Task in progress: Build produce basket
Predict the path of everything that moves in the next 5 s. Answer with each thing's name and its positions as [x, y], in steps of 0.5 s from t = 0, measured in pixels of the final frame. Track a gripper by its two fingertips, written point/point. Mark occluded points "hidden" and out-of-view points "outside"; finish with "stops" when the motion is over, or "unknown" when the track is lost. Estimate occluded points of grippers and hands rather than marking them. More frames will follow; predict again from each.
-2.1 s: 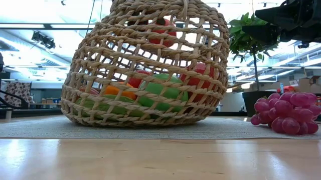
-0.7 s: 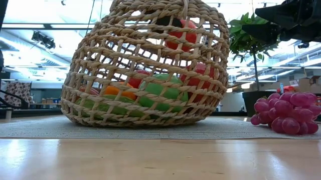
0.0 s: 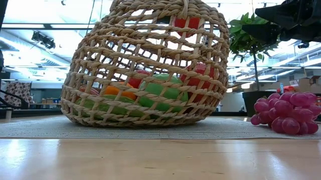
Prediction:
red tomato: [186, 21] [186, 22] [178, 69] stops
robot's left gripper: [184, 25]/[188, 10] [183, 26]/[189, 10] [179, 30]/[184, 13] outside [138, 30]/[147, 17] [123, 57]/[134, 51] [127, 80]/[139, 71] [133, 86]/[144, 79] [137, 96]/[150, 86] [143, 99]/[153, 90] [141, 109]/[152, 101]

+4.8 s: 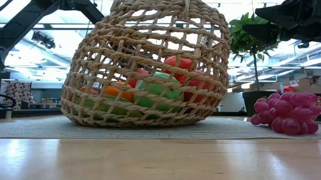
robot's left gripper: [141, 108]/[152, 99] [142, 109]/[152, 102] [143, 100]/[150, 94] [145, 65]/[151, 57] [145, 18]/[149, 5] outside outside outside outside outside outside

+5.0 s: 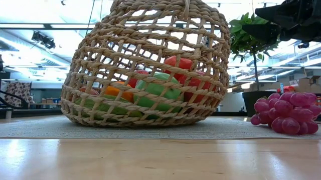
yellow bell pepper: hidden hidden [176, 37] [179, 40] [181, 44] [181, 47] hidden hidden hidden hidden hidden
robot's left gripper: outside outside [171, 20]/outside [173, 45]/[175, 36] [176, 44]/[178, 34] [178, 27]/[182, 14] outside [144, 13]/outside [126, 14]/[126, 3] [124, 20]/[123, 14] [122, 33]/[124, 31]
robot's right gripper: [255, 12]/[242, 27] [255, 12]/[242, 27] [255, 12]/[242, 27] [255, 12]/[242, 27] [255, 12]/[242, 27] [255, 12]/[242, 27] [255, 12]/[242, 27] [244, 16]/[240, 30] [219, 51]/[224, 59] [199, 75]/[203, 81] [187, 84]/[188, 86]

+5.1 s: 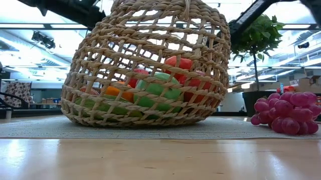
woven basket: [148, 65] [148, 65] [148, 64] [147, 64] [143, 64] stops
robot's left gripper: [120, 33]/[123, 32] [121, 32]/[121, 30] [121, 32]/[121, 29] [121, 32]/[121, 28] [121, 32]/[121, 28] [121, 33]/[121, 28] [121, 33]/[121, 28] [118, 24]/[116, 18] [109, 34]/[105, 26] [106, 43]/[103, 34] [106, 43]/[103, 35]
robot's right gripper: [184, 84]/[183, 88] [169, 87]/[167, 92] [166, 84]/[161, 90] [162, 90]/[157, 95] [164, 104]/[161, 106] [169, 109]/[168, 110] [172, 95]/[170, 97] [186, 91]/[187, 94] [191, 102]/[193, 103] [194, 105]/[195, 106] [197, 96]/[199, 96]

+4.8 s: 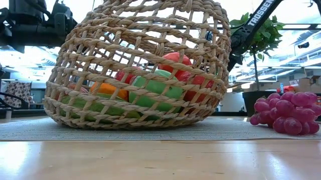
red-orange mango: [207, 103] [198, 69] hidden hidden hidden hidden hidden hidden hidden hidden hidden
robot's right gripper: [194, 105]/[195, 105] [198, 67]/[201, 69] [204, 25]/[206, 32] outside outside outside outside outside outside outside outside

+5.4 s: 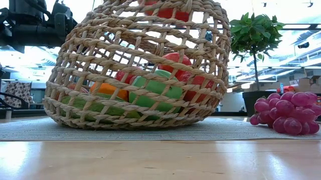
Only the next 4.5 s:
red-orange mango: [165, 6] [163, 39] [108, 74] stops
bunch of purple grapes: [288, 114] [288, 114] [288, 114] [288, 114] [288, 114] [289, 113] [285, 113] [273, 111] [263, 107] [252, 103]
robot's right gripper: outside/[171, 7] [172, 24]/[170, 37] outside [263, 19]/[242, 40] [282, 68]/[259, 81] [300, 77]/[259, 82] [307, 129]/[258, 118] [293, 128]/[251, 118] [286, 124]/[252, 117] [271, 117]/[249, 114]

